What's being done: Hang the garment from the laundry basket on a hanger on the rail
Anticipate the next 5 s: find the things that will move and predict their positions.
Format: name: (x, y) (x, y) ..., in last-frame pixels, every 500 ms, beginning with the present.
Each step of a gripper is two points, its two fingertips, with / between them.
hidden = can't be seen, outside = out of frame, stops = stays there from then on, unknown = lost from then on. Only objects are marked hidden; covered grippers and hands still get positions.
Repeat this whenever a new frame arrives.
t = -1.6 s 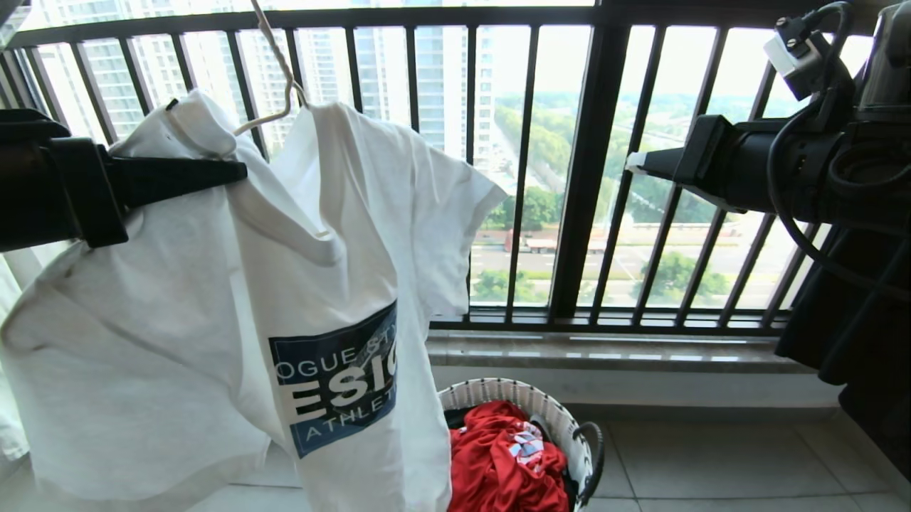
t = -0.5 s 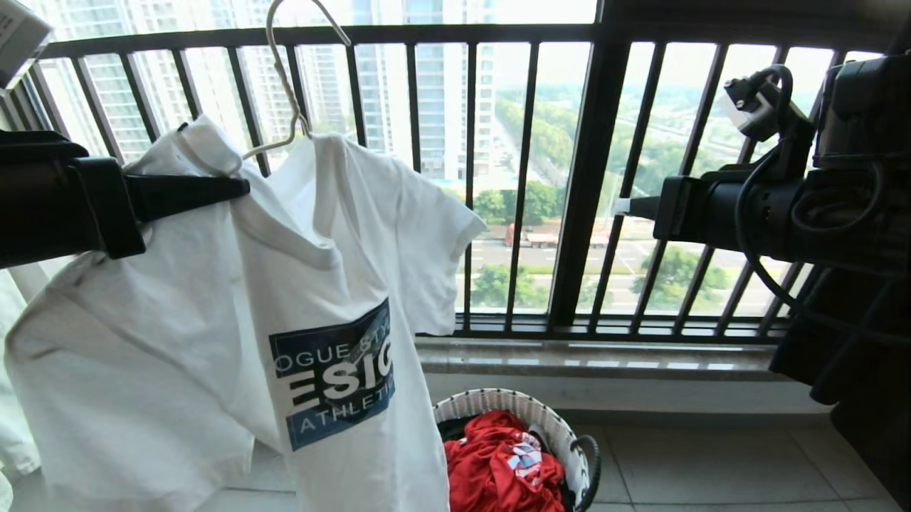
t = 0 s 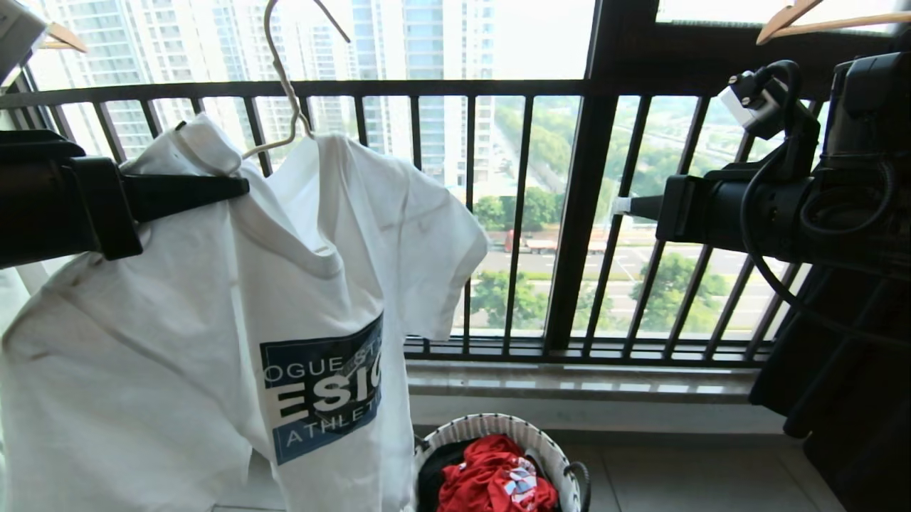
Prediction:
white printed T-shirt: (256, 347) (264, 362) (272, 377) (281, 395) (292, 420) (294, 423) (297, 427) (296, 429) (277, 429) (245, 428) (191, 406)
thin wire hanger: (285, 164) (301, 182) (317, 201) (323, 229) (310, 277) (311, 282) (312, 286) (312, 290) (294, 291) (245, 292) (166, 267)
robot's left gripper: (237, 181)/(241, 181) (237, 181)/(241, 182) (270, 212)/(273, 213) (258, 259)/(261, 262) (225, 308)/(227, 312) (225, 315)/(227, 320) (226, 319)/(228, 325) (226, 320)/(228, 326) (220, 323)/(222, 328) (166, 332)/(168, 336) (92, 311)/(97, 313)
robot's right gripper: (623, 206)/(624, 206) (626, 204)/(627, 204) (625, 206)/(626, 206) (660, 209)/(661, 209) (694, 240)/(695, 240) (696, 241)/(697, 241) (695, 244)/(696, 244) (697, 234)/(698, 234) (704, 230)/(705, 230) (706, 229)/(707, 229) (710, 225)/(711, 225)

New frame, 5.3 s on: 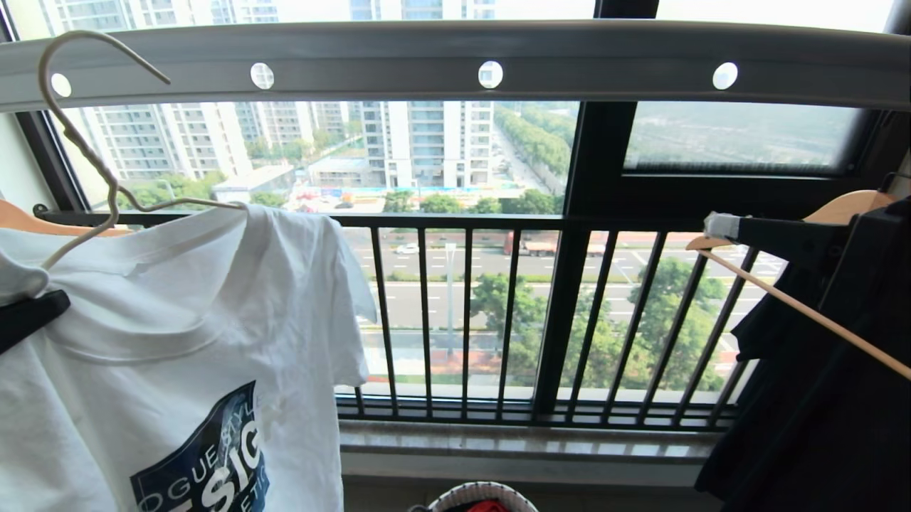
white printed T-shirt: (159, 391) (173, 375) (189, 366) (200, 366) (208, 368) (218, 370) (244, 378) (282, 374) (259, 380) (278, 375) (291, 371)
thin wire hanger: (118, 246) (144, 223) (174, 211) (198, 212) (219, 219) (240, 226) (260, 238) (279, 232) (269, 237) (280, 233) (285, 231)
robot's left gripper: (55, 292)/(61, 293) (81, 253)/(88, 254) (121, 234)/(128, 235) (158, 223)/(165, 223) (177, 222)/(184, 223) (196, 240)/(202, 241) (175, 237)/(227, 243) (117, 285)/(199, 300) (16, 358)/(76, 370) outside outside
robot's right gripper: (712, 224)/(713, 224) (724, 217)/(725, 217) (727, 215)/(727, 215) (734, 211)/(735, 211) (738, 209)/(738, 209) (738, 209)/(739, 209) (736, 210)/(737, 210) (737, 209)/(738, 209) (747, 203)/(748, 203) (755, 204)/(756, 204) (741, 226)/(742, 226)

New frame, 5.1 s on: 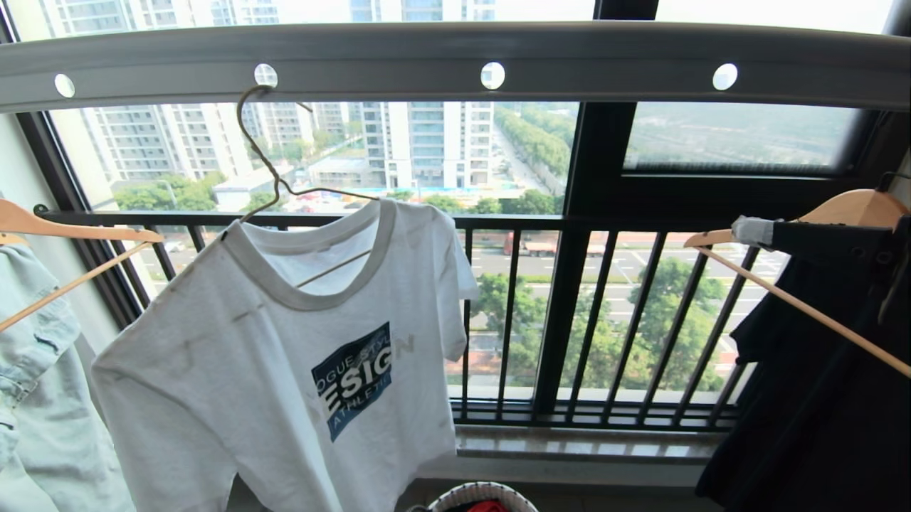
white printed T-shirt: (292, 371) (254, 381) (259, 381) (268, 378) (276, 376) (274, 375) (288, 371) (258, 375) (266, 374) stops
thin wire hanger: (285, 230) (259, 239) (262, 239) (267, 237) (273, 235) (273, 235) (279, 232) (263, 236) (267, 235) (272, 235) (275, 235)
robot's left gripper: outside outside outside outside/(47, 433) outside/(89, 382) outside/(68, 337) (45, 307)/(170, 312) (156, 310)/(248, 317) (146, 349)/(238, 358) (122, 414)/(217, 427) (133, 424)/(202, 426)
robot's right gripper: (740, 227)/(740, 227) (734, 230)/(734, 229) (736, 232)/(737, 232) (739, 230)/(740, 230) (750, 224)/(751, 224) (751, 225)/(752, 225) (747, 234)/(747, 234) (793, 219)/(794, 218) stops

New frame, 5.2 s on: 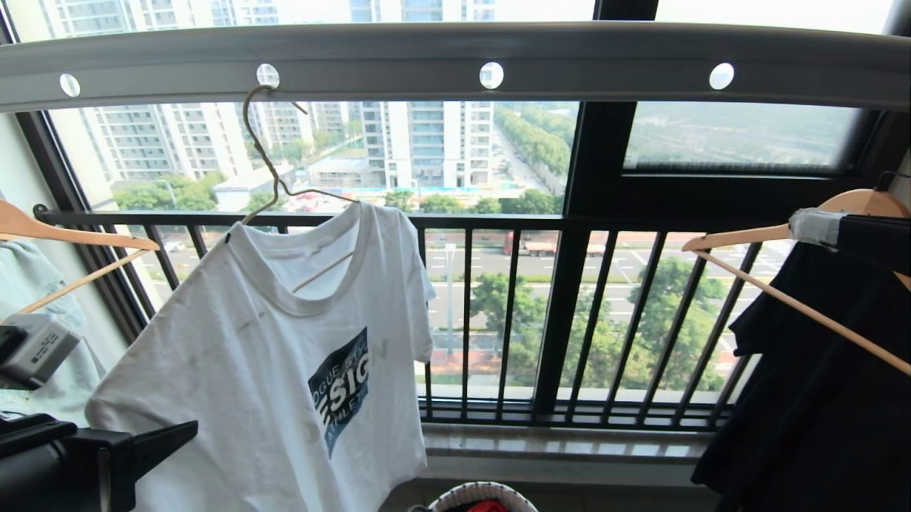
white printed T-shirt: (273, 373) (257, 382) (244, 389) (239, 388) (240, 389) (267, 378) (311, 356) (282, 369) (242, 390) (237, 393) (257, 383)
thin wire hanger: (276, 235) (257, 246) (236, 257) (223, 260) (243, 254) (278, 242) (308, 226) (287, 236) (248, 253) (238, 257) (260, 247)
robot's left gripper: (147, 421)/(195, 422) (123, 496)/(127, 496) outside outside outside outside outside outside outside outside outside
robot's right gripper: (796, 221)/(797, 220) (798, 218)/(799, 218) (799, 218)/(800, 217) (802, 217)/(803, 216) (810, 214)/(810, 213) (818, 211)/(818, 210) (837, 206)/(838, 205) outside outside outside outside

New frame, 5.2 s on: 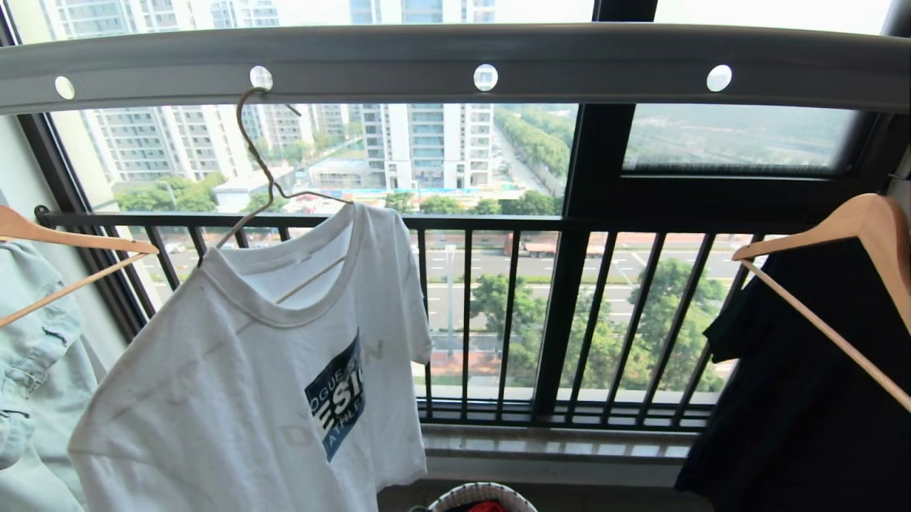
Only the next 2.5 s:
white printed T-shirt: (265, 378) (280, 369) (291, 366) (265, 379) (236, 394) (238, 395)
thin wire hanger: (269, 243) (289, 234) (294, 233) (269, 245) (242, 257) (238, 259)

